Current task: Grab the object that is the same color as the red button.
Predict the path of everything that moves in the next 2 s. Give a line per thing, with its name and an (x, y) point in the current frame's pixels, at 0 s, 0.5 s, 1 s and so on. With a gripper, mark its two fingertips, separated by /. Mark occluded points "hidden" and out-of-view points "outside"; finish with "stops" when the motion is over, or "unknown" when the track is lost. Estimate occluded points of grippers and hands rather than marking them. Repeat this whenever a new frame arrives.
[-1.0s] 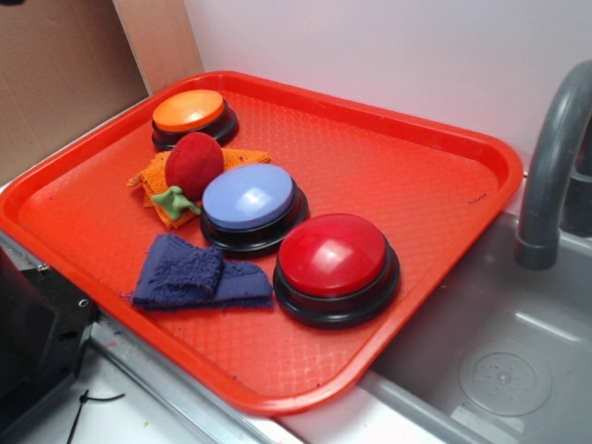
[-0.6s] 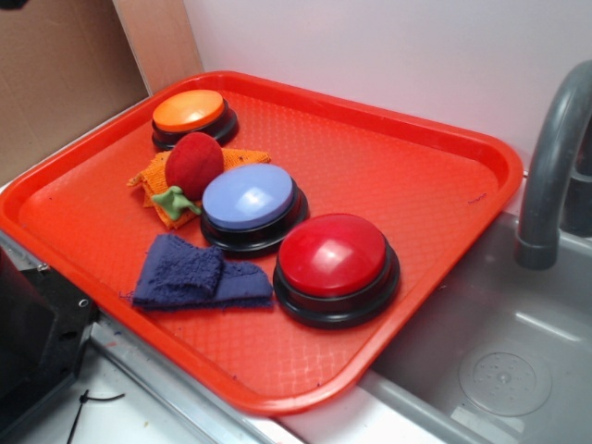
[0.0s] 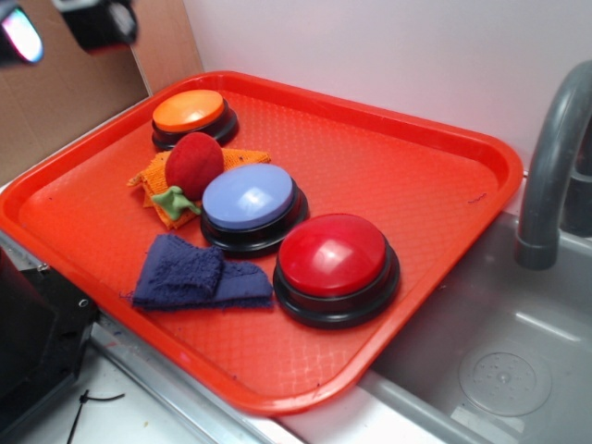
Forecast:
robot's right gripper: (41, 85)/(116, 71) (120, 135)/(189, 104) (177, 176)/(242, 146) (193, 196)/(243, 174) (195, 194)/(225, 179)

